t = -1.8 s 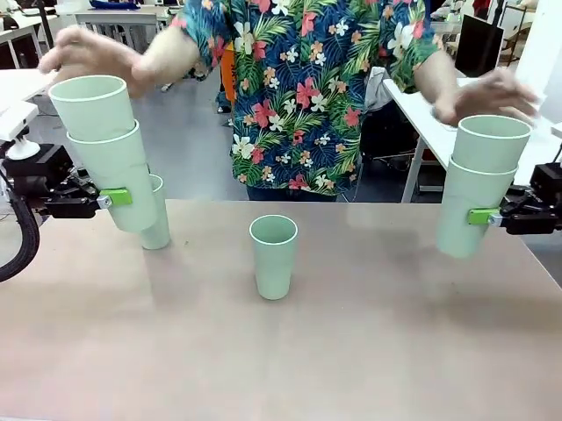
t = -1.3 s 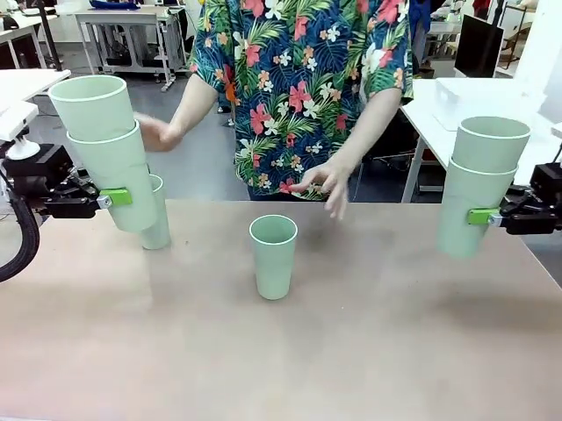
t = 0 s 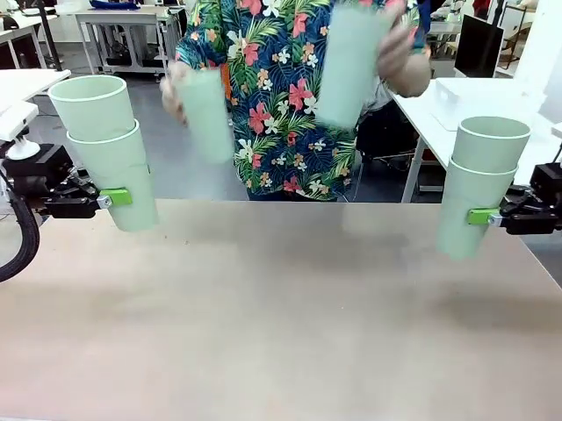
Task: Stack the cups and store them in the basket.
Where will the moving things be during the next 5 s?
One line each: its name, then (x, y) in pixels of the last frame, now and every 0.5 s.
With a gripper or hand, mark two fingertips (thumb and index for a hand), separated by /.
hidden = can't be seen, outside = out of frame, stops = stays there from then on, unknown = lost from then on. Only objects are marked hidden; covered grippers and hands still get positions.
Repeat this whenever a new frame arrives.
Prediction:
light green cup: (206, 116) (176, 3) (105, 31) (80, 54) (84, 74) (89, 94) (91, 100) stops
light green cup: (350, 66) (465, 21) (495, 62) (505, 92) (500, 113) (494, 134) (493, 140) stops
hand on the left: (186, 81)/(184, 123) outside (105, 7)/(37, 2) (110, 22)/(41, 11) (116, 47)/(47, 27) (123, 71)/(53, 43) (121, 75)/(40, 54) (126, 48)/(89, 25) (226, 153)/(216, 149) (245, 186)/(236, 188) (241, 187)/(233, 190)
hand on the right: (379, 31)/(397, 3) outside (478, 46)/(544, 19) (474, 59)/(541, 35) (469, 82)/(535, 62) (464, 105)/(530, 89) (462, 104)/(542, 87) (467, 71)/(534, 55) (385, 165)/(402, 162) (341, 187)/(347, 188) (340, 183)/(345, 184)

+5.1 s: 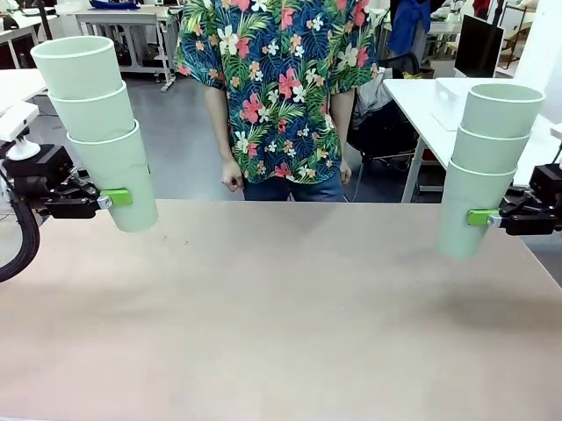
hand on the left: (241, 187)/(233, 190) (239, 189)/(231, 192) (245, 189)/(236, 192) (248, 188)/(239, 190) (251, 191)/(243, 194) (260, 192)/(252, 195) (293, 183)/(285, 185) (326, 174)/(318, 176) (362, 161)/(356, 165) (378, 161)/(371, 165) (407, 145)/(400, 150)
hand on the right: (342, 182)/(346, 183) (339, 184)/(343, 186) (336, 188)/(342, 189) (338, 187)/(343, 188) (337, 171)/(340, 172) (335, 158)/(338, 160) outside outside outside outside (450, 75)/(442, 99)

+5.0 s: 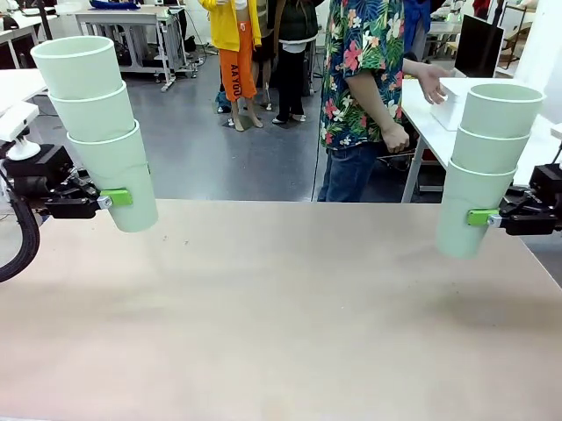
white plastic basket: (481, 103) (464, 102) (450, 102) (442, 96) (435, 90) (425, 100) (403, 125) (358, 151) (332, 155) (315, 162) (306, 181)
hand on the left: (407, 145)/(400, 150) (444, 121)/(442, 132) (455, 101)/(460, 119) (444, 90)/(456, 110) (426, 79)/(440, 100) (401, 83)/(418, 108) (361, 106)/(377, 134) (292, 127)/(294, 162) (268, 124)/(256, 146) (249, 126)/(230, 142) (235, 139)/(214, 154)
hand on the right: (450, 75)/(442, 99) (430, 78)/(426, 88) (427, 75)/(423, 79) (425, 65)/(420, 70) (428, 57)/(422, 61) (436, 64)/(437, 74) (436, 88)/(436, 102) (409, 111)/(415, 126) (396, 119)/(403, 132) (388, 128)/(395, 140) (389, 144)/(397, 158)

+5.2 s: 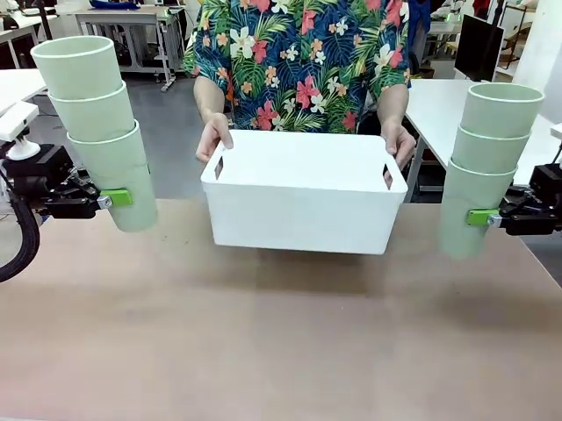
light green cup: (493, 140) (493, 140) (493, 140) (493, 140) (493, 140) (493, 140) (493, 140) (493, 140) (490, 88) (411, 97) (337, 126)
light green cup: (482, 173) (482, 173) (482, 173) (482, 173) (482, 173) (482, 173) (482, 173) (482, 173) (481, 127) (414, 133) (352, 157)
light green cup: (472, 203) (472, 203) (472, 203) (472, 203) (472, 203) (472, 203) (472, 203) (472, 203) (472, 164) (417, 168) (365, 187)
white plastic basket: (303, 191) (300, 223) (301, 229) (305, 232) (306, 233) (307, 233) (304, 233) (299, 229) stops
hand on the left: (230, 146)/(207, 161) (218, 175)/(195, 192) (214, 183)/(191, 202) (216, 184)/(194, 203) (218, 184)/(195, 203) (220, 183)/(197, 202) (220, 172)/(197, 192) (220, 159)/(198, 176) (222, 158)/(201, 177) (223, 158)/(204, 176) (223, 159)/(205, 175)
hand on the right: (392, 153)/(400, 167) (390, 180)/(400, 193) (393, 183)/(404, 196) (396, 185)/(407, 199) (399, 186)/(409, 200) (401, 188)/(411, 202) (400, 203)/(407, 216) (397, 209)/(404, 221) stops
robot's right gripper: (449, 195)/(466, 216) (449, 195)/(466, 216) (449, 195)/(466, 216) (449, 195)/(466, 216) (449, 195)/(466, 216) (449, 195)/(466, 216) (449, 195)/(466, 216) (449, 196)/(466, 216) (456, 159)/(472, 177) (399, 151)/(402, 170) (351, 181)/(346, 207)

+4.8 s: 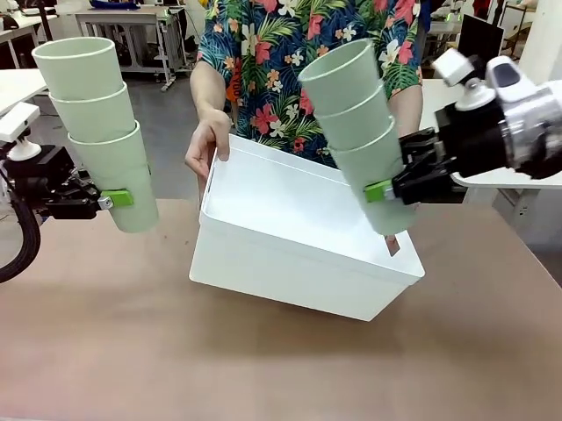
light green cup: (352, 111) (314, 149) (294, 184) (285, 219) (280, 230) (285, 239) (285, 245) (283, 253) (283, 255) (286, 249) (285, 249)
light green cup: (364, 145) (332, 176) (316, 204) (310, 231) (306, 240) (310, 248) (311, 253) (309, 261) (309, 262) (313, 253) (313, 253)
light green cup: (376, 177) (349, 201) (338, 222) (335, 244) (330, 250) (336, 258) (337, 262) (335, 268) (335, 268) (341, 259) (340, 258)
hand on the left: (224, 159)/(205, 175) (222, 159)/(205, 175) (223, 157)/(207, 180) (223, 156)/(209, 182) (222, 155)/(208, 180) (225, 164)/(211, 188) (224, 166)/(210, 191) (221, 165)/(207, 190) (218, 165)/(203, 187) stops
hand on the right: (397, 210)/(404, 222) (397, 210)/(404, 222) (397, 210)/(404, 222) (397, 210)/(404, 222) (396, 208)/(403, 220) (394, 211)/(401, 223) (394, 213)/(399, 224) (393, 212)/(398, 223) (394, 206)/(400, 218) (404, 186)/(411, 201) (406, 183)/(413, 199)
robot's right gripper: (365, 170)/(364, 194) (339, 196)/(332, 223) (331, 214)/(323, 242) (328, 239)/(320, 269) (325, 250)/(317, 281) (327, 243)/(318, 277) (331, 221)/(321, 254) (378, 164)/(372, 190) (462, 150)/(468, 172) (488, 160)/(497, 181) (484, 158)/(493, 179)

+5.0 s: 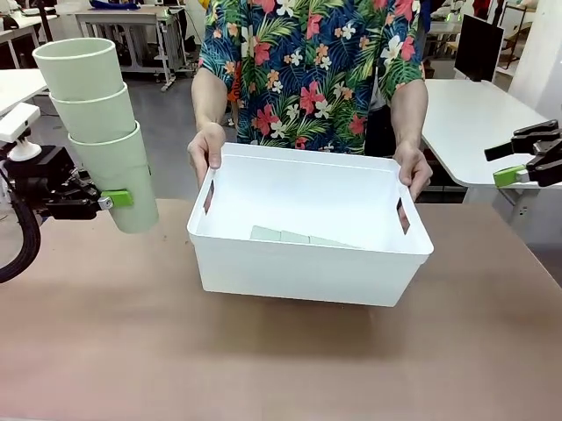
light green cup: (90, 101) (90, 101) (90, 101) (95, 103) (138, 63) (267, 79) (307, 104) (317, 128) (327, 151) (336, 175) (337, 192)
light green cup: (285, 249) (287, 251) (284, 250) (255, 261) (251, 261) stops
light green cup: (104, 140) (104, 140) (104, 140) (108, 142) (140, 104) (248, 111) (283, 130) (292, 149) (300, 168) (309, 187) (310, 203)
light green cup: (117, 175) (117, 175) (117, 175) (120, 176) (143, 142) (230, 140) (259, 154) (267, 169) (274, 184) (282, 199) (283, 213)
light green cup: (313, 253) (315, 253) (313, 247) (282, 257) (278, 257) stops
light green cup: (340, 258) (343, 254) (342, 245) (310, 252) (306, 253) stops
white plastic basket: (308, 225) (312, 224) (315, 218) (320, 218) (316, 218) stops
hand on the left: (215, 167)/(201, 184) (213, 175)/(202, 193) (212, 186)/(201, 203) (214, 193)/(205, 211) (211, 194)/(202, 212) (206, 195)/(198, 214) (208, 195)/(198, 214) stops
hand on the right: (406, 183)/(413, 199) (407, 173)/(414, 190) (405, 149)/(415, 169) (405, 144)/(417, 166) (403, 146)/(414, 169) (399, 148)/(411, 174) (400, 147)/(412, 173) stops
robot's left gripper: (132, 197)/(149, 169) (132, 197)/(149, 169) (132, 197)/(149, 169) (134, 197)/(150, 169) (156, 164)/(168, 140) (231, 164)/(237, 140) (264, 179)/(267, 156) (276, 204)/(277, 179) (280, 213)/(280, 189) (287, 224)/(286, 199) (288, 240)/(286, 214)

